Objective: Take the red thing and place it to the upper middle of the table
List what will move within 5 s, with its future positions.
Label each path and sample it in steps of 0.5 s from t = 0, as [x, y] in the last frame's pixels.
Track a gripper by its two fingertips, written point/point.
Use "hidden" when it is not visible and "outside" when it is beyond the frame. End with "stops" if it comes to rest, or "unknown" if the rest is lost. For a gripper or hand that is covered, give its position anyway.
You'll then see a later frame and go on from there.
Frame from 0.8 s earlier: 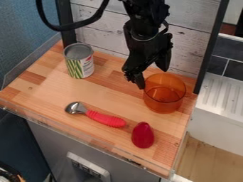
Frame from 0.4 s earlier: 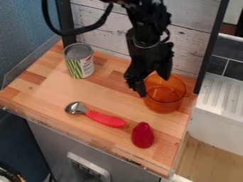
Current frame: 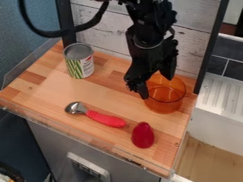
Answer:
red toy strawberry: [143, 135] [143, 135] [143, 135] [143, 135] [142, 137] [141, 135] [137, 105] [132, 72] [129, 65] [126, 69] [124, 72]
black robot gripper: [145, 99]/[170, 80] [144, 122]/[171, 103] [139, 134]/[165, 116] [134, 145]/[158, 129] [136, 147]/[156, 133] [136, 146]/[155, 133] [133, 115]/[151, 101] [129, 81]/[145, 67] [128, 73]/[141, 60] [124, 76]/[136, 65] [122, 79]/[134, 68]

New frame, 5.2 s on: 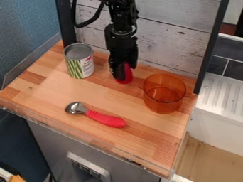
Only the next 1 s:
black robot gripper: [121, 80]/[134, 69] [120, 80]/[135, 68] [119, 64]/[135, 49]

